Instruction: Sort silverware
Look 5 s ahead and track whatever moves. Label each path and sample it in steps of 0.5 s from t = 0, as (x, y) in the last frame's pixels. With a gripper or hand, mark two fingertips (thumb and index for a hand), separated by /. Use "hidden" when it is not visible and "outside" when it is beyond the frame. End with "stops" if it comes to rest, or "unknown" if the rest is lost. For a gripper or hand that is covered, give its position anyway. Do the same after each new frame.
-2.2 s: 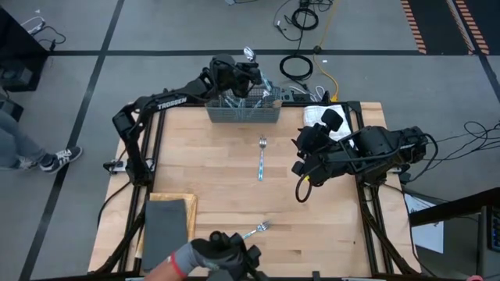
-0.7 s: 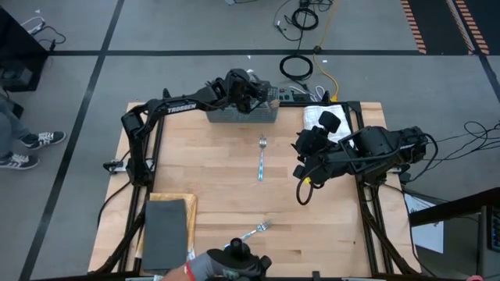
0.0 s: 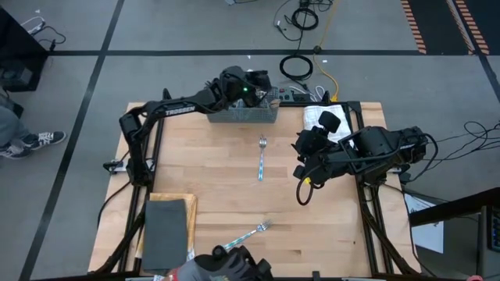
fork with blue handle: (247, 235) (247, 235) (247, 235) (247, 235) (247, 235) (247, 235) (247, 235) (246, 220) (247, 171) (252, 118) (253, 102)
gloved human hand: (238, 276)/(242, 252) (209, 276)/(208, 257) outside outside outside outside outside outside outside outside outside
robot's left gripper: (267, 71)/(265, 71) (253, 51)/(252, 53) (210, 71)/(212, 74) (188, 117)/(188, 120) (170, 124)/(169, 127) (170, 124)/(170, 127) (170, 124)/(170, 127) (170, 122)/(170, 125) (170, 122)/(170, 125) (169, 118)/(170, 121) (167, 110)/(168, 113)
robot's right gripper: (292, 144)/(297, 135) (293, 140)/(298, 131) (278, 159)/(283, 151) (243, 189)/(245, 181) (254, 234)/(252, 226) (252, 238)/(250, 230) (254, 237)/(252, 229) (257, 228)/(257, 228) (257, 182)/(257, 182) (276, 103)/(276, 103) (292, 64)/(292, 64)

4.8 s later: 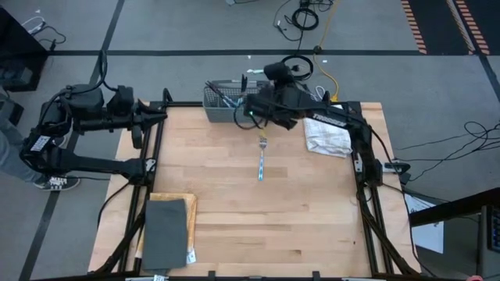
robot's right gripper: (289, 69)/(289, 69) (284, 73)/(284, 73) (281, 80)/(281, 80) (275, 79)/(275, 79) (268, 85)/(268, 85) (266, 93)/(265, 93) (266, 94)/(261, 88) (269, 89)/(270, 80) (269, 157)/(276, 152) (257, 155)/(265, 152) (254, 156)/(261, 154)

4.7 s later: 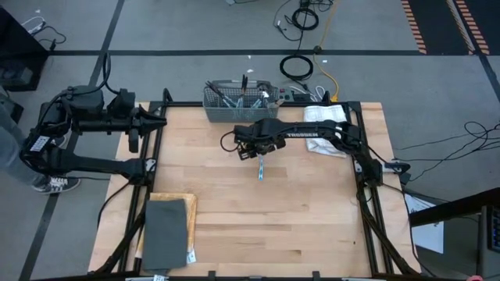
fork with blue handle: (262, 158) (261, 158) (260, 158) (254, 131) (246, 97) (246, 81) (256, 87) (253, 93) (251, 102) stops
robot's left gripper: (168, 121)/(168, 124) (168, 121)/(168, 124) (168, 120)/(168, 123) (167, 122)/(168, 125) (166, 116)/(167, 119) (165, 109)/(166, 112) (161, 102)/(163, 105) (162, 102)/(164, 105) (162, 102)/(164, 105) (157, 101)/(158, 105) (103, 98)/(104, 102)
robot's right gripper: (255, 152)/(262, 150) (257, 157)/(265, 156) (260, 159)/(261, 159) (245, 168)/(245, 168) (246, 76)/(246, 76) (244, 75)/(244, 75) (257, 81)/(257, 81) (254, 88)/(255, 87) (251, 89)/(257, 84) (279, 94)/(280, 85) (362, 128)/(359, 116)

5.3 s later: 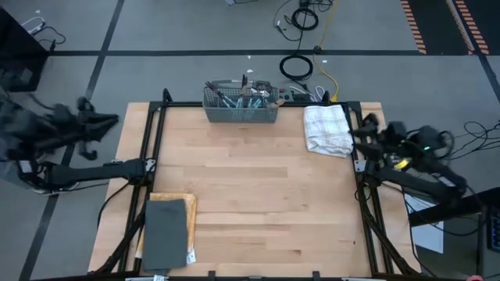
robot's left gripper: (120, 115)/(120, 119) (156, 142)/(156, 145) (167, 152)/(167, 155) (191, 156)/(190, 159) (196, 157)/(196, 160) stops
robot's right gripper: (351, 141)/(348, 131) (348, 164)/(342, 152) (327, 169)/(322, 159) (327, 173)/(323, 162) (323, 180)/(318, 170) stops

